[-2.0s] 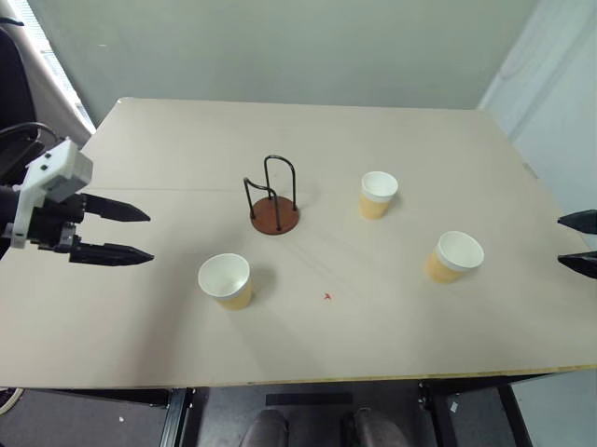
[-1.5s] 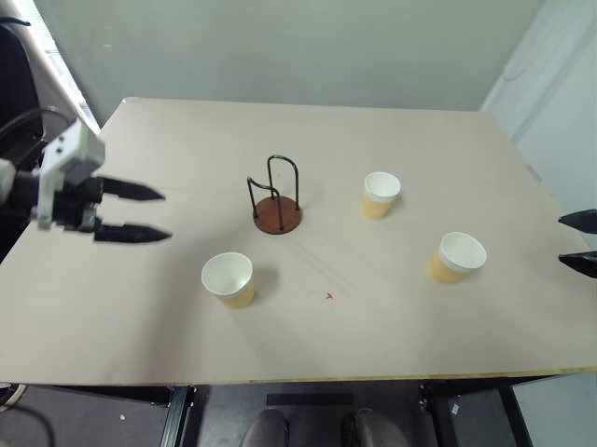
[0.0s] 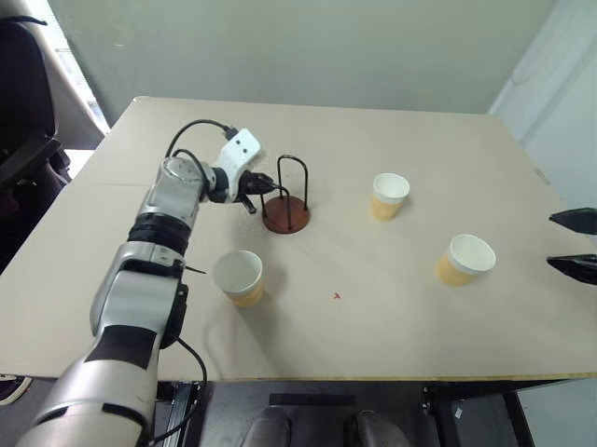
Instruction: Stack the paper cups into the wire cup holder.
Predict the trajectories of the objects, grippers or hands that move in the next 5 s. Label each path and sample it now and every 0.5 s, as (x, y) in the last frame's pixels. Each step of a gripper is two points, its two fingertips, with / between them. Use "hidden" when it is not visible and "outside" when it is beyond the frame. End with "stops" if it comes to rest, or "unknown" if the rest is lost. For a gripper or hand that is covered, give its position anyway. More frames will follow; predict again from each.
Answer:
wire cup holder with wooden base: (284, 197) (301, 205) (327, 248) (341, 282) (347, 296) (343, 297) (339, 297) (337, 296) stops
yellow and white paper cup: (465, 260) (471, 262) (471, 262) (470, 262) (470, 262) (465, 259) (460, 257) (453, 255) (444, 251) (358, 220) (354, 259)
yellow and white paper cup: (239, 278) (243, 277) (244, 277) (244, 277) (244, 277) (239, 279) (233, 281) (230, 282) (229, 283) stops
yellow and white paper cup: (389, 197) (394, 197) (394, 198) (394, 198) (394, 198) (387, 197) (382, 196) (378, 195) stops
left gripper: (273, 182)/(277, 187) (294, 181)/(295, 185) (324, 215)/(319, 232) (343, 244)/(330, 274) (338, 247)/(326, 285) (295, 212)/(285, 256) (240, 217)/(234, 266) (226, 231)/(225, 283) (222, 221)/(224, 272) (223, 225)/(225, 274) (223, 234)/(224, 281)
right gripper: (548, 218)/(546, 260) (548, 220)/(545, 260) (544, 221)/(540, 262) (541, 224)/(537, 265) (540, 225)/(536, 266) (512, 237)/(498, 273) (477, 241)/(459, 274) (459, 249)/(444, 274) (453, 249)/(438, 260) (381, 219)/(368, 238) (368, 263)/(360, 280)

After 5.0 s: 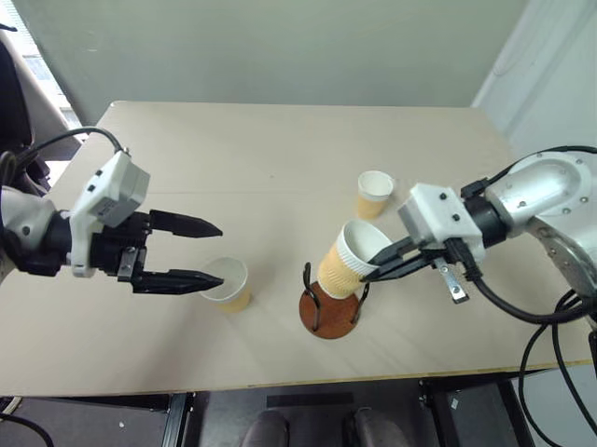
yellow and white paper cup: (354, 259) (345, 275) (333, 291) (331, 294) (332, 295) stops
yellow and white paper cup: (225, 285) (224, 285) (222, 285) (224, 285) (248, 266) (326, 194) (339, 240) (342, 267) (342, 284) stops
left gripper: (223, 234)/(224, 281) (224, 257)/(220, 305) (228, 287)/(217, 335) (236, 286)/(231, 314) (247, 273)/(250, 283) (315, 197)/(321, 212) (330, 249)/(331, 260) (336, 273)/(329, 284) (340, 277)/(320, 292) (290, 239)/(280, 274) (254, 212)/(256, 261)
right gripper: (368, 263)/(360, 280) (377, 250)/(381, 284) (389, 232)/(409, 286) (387, 235)/(403, 294) (391, 232)/(408, 292) (405, 238)/(425, 297) (421, 239)/(435, 295) (437, 240)/(447, 295) (442, 240)/(450, 296) (413, 195)/(404, 237) (385, 162)/(365, 196)

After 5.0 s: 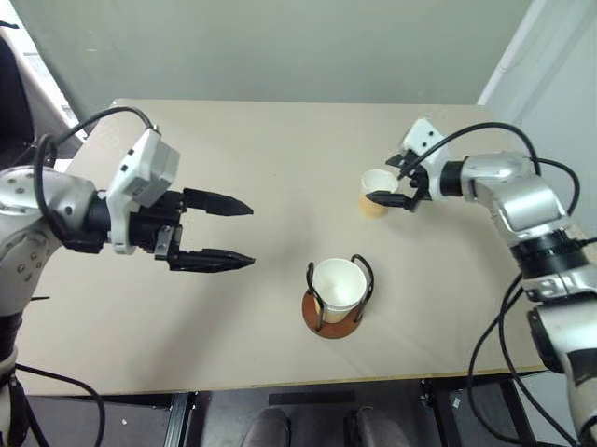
yellow and white paper cup: (378, 193) (378, 193) (374, 195) (376, 174) (335, 244) (345, 261) (333, 281) stops
left gripper: (254, 212)/(256, 261) (242, 217)/(248, 265) (242, 217)/(249, 265) (229, 210)/(236, 259) (234, 214)/(239, 264) (233, 218)/(239, 266) (232, 219)/(237, 267) (201, 224)/(205, 267) (198, 221)/(200, 264) stops
right gripper: (385, 162)/(365, 196) (368, 188)/(357, 223) (365, 201)/(361, 209) (385, 170)/(373, 185) (342, 247)/(337, 264) (349, 266)/(345, 282) (337, 252)/(362, 312) (462, 242)/(475, 292) (495, 241)/(506, 289) (490, 240)/(501, 288) (491, 237)/(502, 285)

